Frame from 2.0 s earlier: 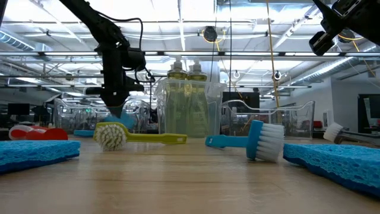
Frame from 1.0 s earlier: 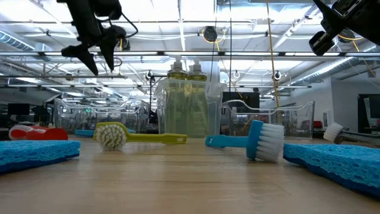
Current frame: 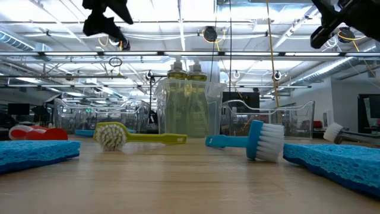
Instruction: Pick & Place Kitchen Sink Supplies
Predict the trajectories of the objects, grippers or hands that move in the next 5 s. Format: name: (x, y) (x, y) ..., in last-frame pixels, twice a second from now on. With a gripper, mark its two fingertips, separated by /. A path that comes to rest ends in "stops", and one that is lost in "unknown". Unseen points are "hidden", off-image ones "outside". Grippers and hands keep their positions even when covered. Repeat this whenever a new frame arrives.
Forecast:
robot's left gripper: (125, 42)/(132, 27) (111, 33)/(116, 16) (102, 38)/(103, 20) (96, 41)/(97, 24) (95, 42)/(95, 25) (96, 41)/(94, 25) (87, 33)/(82, 16) (84, 44)/(79, 27) (85, 43)/(80, 26) (86, 40)/(81, 23) (86, 40)/(81, 22)
robot's right gripper: outside outside outside outside outside (355, 32)/(369, 53) (355, 74)/(374, 87) (351, 96)/(370, 106) (364, 131)/outside (362, 151)/outside (365, 163)/(370, 166)

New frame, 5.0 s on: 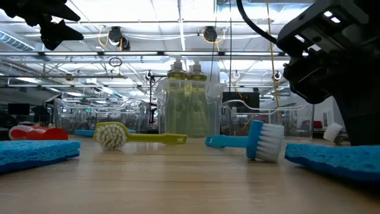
blue sponge: (349, 161) (351, 132) (328, 28) (237, 14) (199, 23) (191, 25) (189, 33) (186, 41) (183, 44) (181, 48) (160, 53)
robot's left gripper: (86, 40)/(81, 22) (83, 38)/(76, 19) (83, 39)/(76, 19) (89, 32)/(83, 10) (121, 24)/(117, 1) (150, 23)/outside (167, 39)/(170, 19) (181, 48)/(187, 30) (183, 47)/(185, 40) (182, 47)/(183, 47) (165, 54)/(166, 54)
robot's right gripper: (365, 163)/(370, 166) outside (319, 37)/(319, 37) (236, 27)/(236, 27) (217, 27)/(217, 27) (202, 34)/(202, 34) (201, 40)/(201, 40) (201, 42)/(201, 42) (199, 41)/(199, 41) (197, 39)/(198, 40) (215, 37)/(219, 45)

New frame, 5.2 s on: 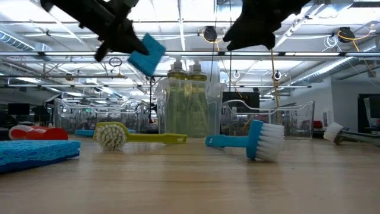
blue sponge: (147, 55) (118, 64) (107, 81) (107, 97) (109, 110) (109, 117) (108, 120) (106, 123) (100, 128) stops
robot's left gripper: (149, 54)/(149, 54) (119, 63)/(119, 63) (104, 81)/(104, 81) (105, 100)/(105, 100) (110, 112)/(110, 112) (108, 115)/(111, 114) (106, 116)/(113, 113) (101, 103)/(112, 98) (106, 80)/(117, 70) (111, 69)/(122, 56) (110, 57)/(122, 39)
robot's right gripper: (226, 41)/(229, 48) (243, 30)/(243, 38) (262, 3)/(260, 12) outside/(274, 2) (277, 1)/(274, 11) (286, 4)/(283, 15) (293, 3)/(289, 14) (293, 3)/(289, 14) (293, 3)/(289, 14) outside/(295, 6) outside/(301, 6)

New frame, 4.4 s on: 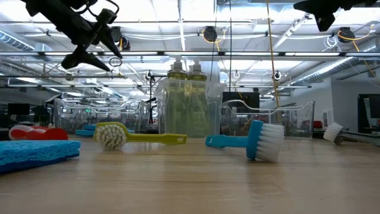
blue sponge: (26, 155) (26, 155) (26, 155) (26, 155) (26, 155) (28, 156) (29, 158) (42, 117) (56, 65) (71, 13) hidden
robot's left gripper: (111, 71)/(122, 59) (111, 59)/(123, 42) (99, 60)/(117, 38) (31, 77)/(68, 53) outside/(35, 79) outside/(27, 120) outside/(13, 166) outside outside (67, 40)/(67, 40) outside
robot's right gripper: outside/(294, 7) outside/(300, 6) stops

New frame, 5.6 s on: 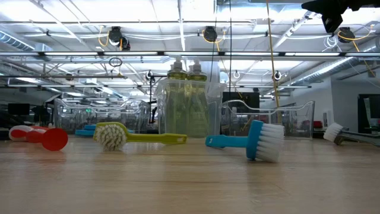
blue sponge: hidden hidden hidden (139, 6) (129, 33) (113, 69) (101, 90) (98, 102) (96, 105) (91, 113) (85, 124)
robot's left gripper: outside outside outside outside (127, 38)/(127, 38) (106, 69)/(106, 69) (96, 93)/(96, 93) (94, 99)/(94, 99) (91, 105)/(91, 105) (90, 105)/(91, 105) (86, 105)/(95, 104)
robot's right gripper: outside/(302, 7) outside/(302, 7) outside/(302, 10) outside/(309, 10) (304, 28)/(299, 38) (299, 39)/(295, 48) stops

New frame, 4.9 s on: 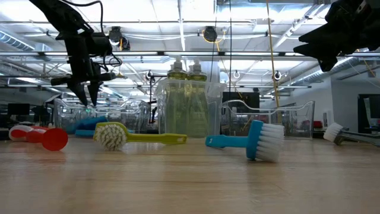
red dish brush: (39, 137) (39, 137) (39, 137) (39, 137) (39, 137) (34, 137) (30, 137) (30, 136) (44, 125) (83, 83) (120, 43)
robot's left gripper: (87, 105)/(95, 105) (91, 91)/(102, 88) (105, 77)/(115, 70) (71, 80)/(86, 75) (28, 99)/(49, 97) (16, 138)/(42, 133) (12, 149)/(34, 146) (24, 148)/(31, 147) (54, 136)/(59, 134) (98, 103)/(101, 99) (133, 52)/(135, 48)
robot's right gripper: (299, 42)/(295, 50) (299, 41)/(295, 50) (299, 41)/(295, 50) (299, 42)/(295, 50) (299, 41)/(295, 50) (299, 41)/(295, 50) (299, 42)/(295, 51) (299, 42)/(295, 51) (298, 40)/(295, 50) (296, 16)/(292, 28) (281, 25)/(279, 38)

